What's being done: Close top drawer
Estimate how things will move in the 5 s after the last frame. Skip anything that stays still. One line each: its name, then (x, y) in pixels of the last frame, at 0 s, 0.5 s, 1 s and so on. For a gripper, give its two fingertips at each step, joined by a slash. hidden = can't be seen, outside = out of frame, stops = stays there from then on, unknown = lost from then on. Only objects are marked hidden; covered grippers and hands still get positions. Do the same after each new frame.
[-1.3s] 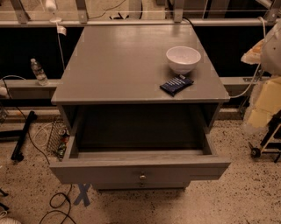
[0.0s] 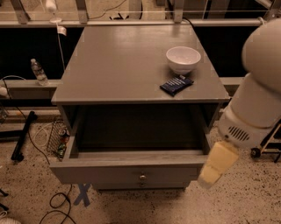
gray wooden drawer: (140, 143) (140, 143) (140, 143) (140, 143) (140, 143) (140, 143) (140, 143) (140, 143) (140, 143) (140, 138) (140, 135)
robot gripper: (203, 186)/(213, 128) (192, 196)/(207, 143) (188, 199)/(205, 147) (183, 200)/(215, 159) (180, 199)/(221, 168) (186, 195)/(213, 176) (192, 192)/(205, 184) (196, 188)/(199, 187) (195, 179)/(198, 179) (190, 170)/(193, 170) (187, 165)/(190, 165)

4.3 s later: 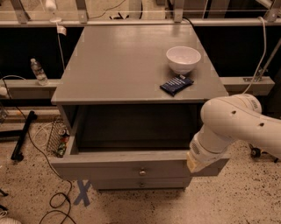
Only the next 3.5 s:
gray wooden drawer: (140, 140) (140, 136) (140, 133) (140, 126) (140, 115) (140, 115) (140, 114) (140, 112)
robot gripper: (191, 172)/(194, 171) (188, 167)/(191, 166) (183, 163)/(186, 162) (178, 156)/(181, 155) (171, 144)/(174, 144) (171, 143)/(175, 143) (174, 139)/(177, 139) (176, 137)/(180, 137)

